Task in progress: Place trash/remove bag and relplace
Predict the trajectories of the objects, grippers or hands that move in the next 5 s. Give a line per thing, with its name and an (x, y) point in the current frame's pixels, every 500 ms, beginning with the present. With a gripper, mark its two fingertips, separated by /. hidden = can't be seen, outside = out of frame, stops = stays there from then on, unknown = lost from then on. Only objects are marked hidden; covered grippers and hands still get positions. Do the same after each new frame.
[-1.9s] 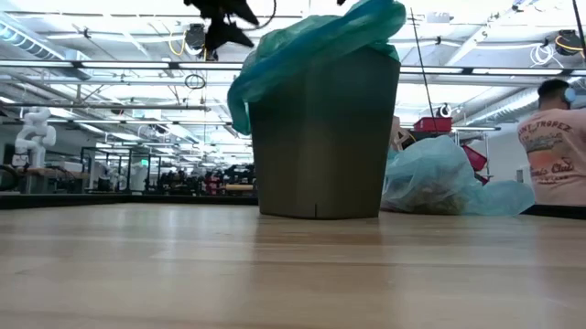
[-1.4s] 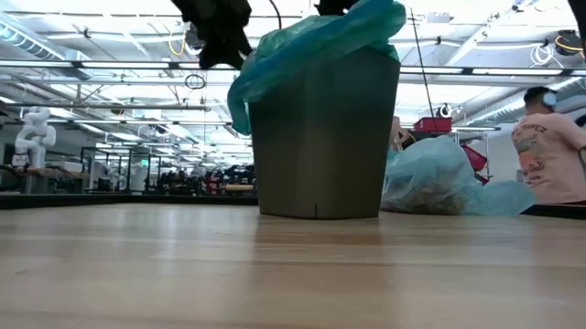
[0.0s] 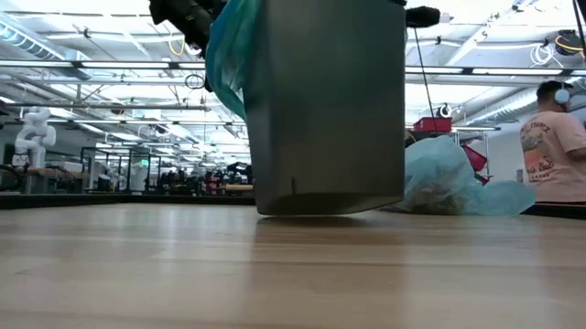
dark gray trash bin: (321, 101) (318, 101) (316, 101) (317, 101) (317, 101) (313, 103) (307, 107) stops
robot's left gripper: (256, 80)/(256, 80) (256, 76)/(256, 76) (256, 76)/(256, 76) (256, 76)/(256, 76) (256, 76)/(256, 76) (253, 72)/(253, 71) (252, 67)/(252, 67) (246, 74)/(247, 73) stops
robot's right gripper: (372, 65)/(372, 65) (384, 61)/(384, 61) (381, 85)/(381, 85) (393, 46)/(400, 49) outside/(359, 5) (348, 45)/(359, 54) (357, 73)/(358, 73) (354, 93)/(354, 93) (378, 96)/(378, 96) (381, 10)/(385, 15) (356, 0)/(357, 1)

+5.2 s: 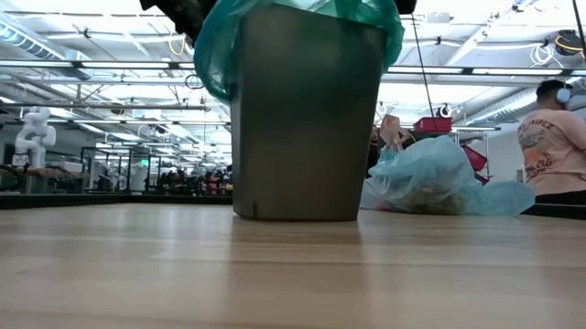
empty teal trash bag: (298, 35) (302, 38) (305, 48) (304, 50) (307, 44) (310, 37) (310, 37) (309, 37) (309, 37) (307, 44) (306, 49)
robot's left gripper: (247, 72)/(247, 72) (247, 73)/(247, 73) (246, 74)/(246, 74) (245, 79)/(245, 79) (247, 69)/(247, 69) (248, 67)/(251, 51) (251, 46)/(254, 29) outside outside (235, 7)/(235, 7) (230, 73)/(230, 73)
robot's right gripper: outside (405, 5)/(405, 5) (390, 65)/(390, 65) (386, 78)/(386, 78) (390, 56)/(390, 56) (385, 53)/(385, 53) (380, 49)/(380, 49) (378, 48)/(378, 48) (377, 48)/(377, 48) (374, 48)/(374, 48) (380, 55)/(380, 55)

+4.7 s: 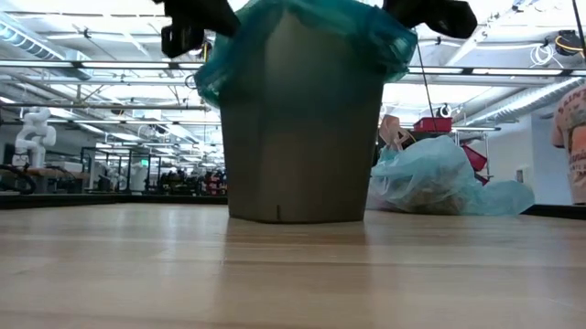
dark gray trash bin: (300, 109) (300, 110) (299, 111) (300, 111) (300, 111) (303, 112) (306, 113) (307, 113) (307, 113) (307, 113) (320, 111)
empty teal trash bag: (306, 47) (306, 50) (306, 53) (306, 51) (307, 49) (308, 50) (310, 52) (311, 51) (312, 48) (312, 48) (326, 45)
robot's left gripper: (234, 33)/(234, 33) (226, 92)/(226, 92) (232, 90)/(232, 90) (244, 76)/(244, 76) (245, 71)/(245, 71) (232, 81)/(232, 81) (231, 86)/(231, 86) (236, 70)/(238, 61) (245, 19)/outside outside outside
robot's right gripper: (373, 49)/(373, 49) (382, 55)/(382, 55) outside outside (279, 21)/(279, 21) (290, 84)/(290, 84) (296, 51)/(296, 51) (280, 3)/(280, 3) (275, 2)/(275, 2) (280, 44)/(280, 44) (298, 113)/(298, 113)

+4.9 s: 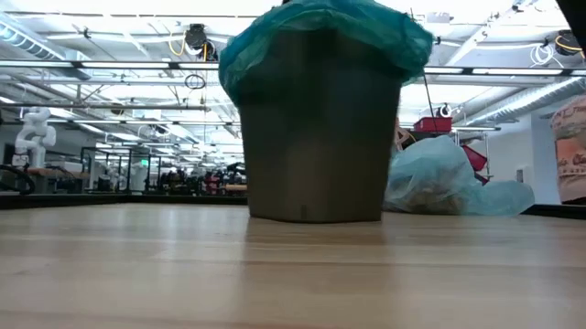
dark gray trash bin: (320, 111) (324, 111) (329, 111) (329, 111) (329, 111) (336, 109) (330, 108) (326, 106) stops
empty teal trash bag: (325, 46) (330, 44) (334, 43) (334, 42) (334, 41) (340, 38) (333, 36) (330, 32) stops
robot's right gripper: (297, 102)/(297, 102) (304, 117)/(304, 117) (310, 131)/(310, 131) (313, 144)/(313, 144) (314, 164)/(314, 164) (325, 154)/(325, 154) (318, 176)/(318, 176) (306, 133)/(306, 133) (309, 113)/(309, 113) (307, 83)/(307, 83) (311, 41)/(311, 41)

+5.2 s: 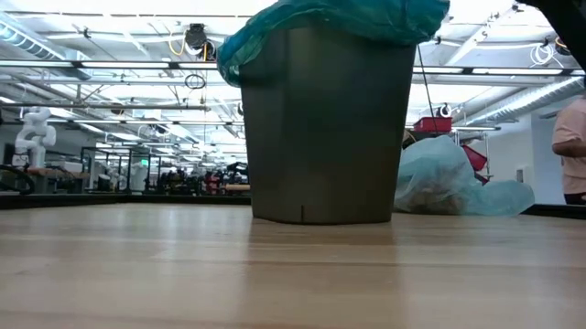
dark gray trash bin: (325, 106) (325, 106) (329, 99) (333, 92) (375, 116) (419, 129) (421, 128) (433, 122) (442, 118) stops
empty teal trash bag: (331, 29) (327, 26) (333, 20) (340, 14) (421, 69) hidden hidden hidden hidden hidden hidden
robot's right gripper: (311, 19)/(311, 19) outside (323, 39)/(323, 39) (333, 95)/(333, 95) (333, 82)/(333, 82) outside/(370, 1) (376, 69)/(379, 95) (360, 78)/(360, 80) (364, 54)/(364, 54) (365, 21)/(368, 64) (368, 36)/(366, 80)

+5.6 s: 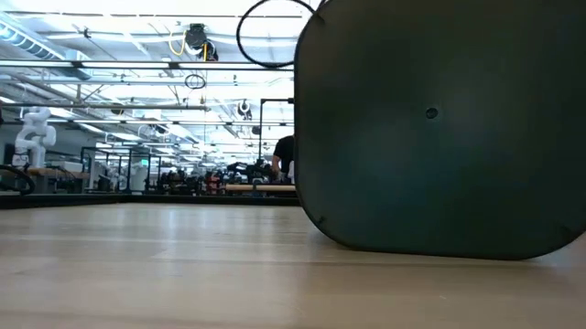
dark gray trash bin: (445, 115) (412, 102) (330, 38) (334, 73) (325, 102) stops
empty teal trash bag: hidden (412, 59) (386, 7) (359, 16) (323, 21) (326, 27) (326, 28) (326, 30) (326, 32) stops
robot's left gripper: outside outside outside outside outside outside outside (256, 13)/(256, 13) (251, 62)/(251, 62) (244, 79)/(244, 79) (244, 98)/(244, 98)
robot's right gripper: (377, 54)/(376, 88) (368, 23)/(368, 23) outside (340, 2)/(340, 2) (333, 34)/(327, 44) (330, 3)/(316, 33) outside outside (345, 59)/(345, 59) (345, 94)/(345, 94) (343, 120)/(343, 120)

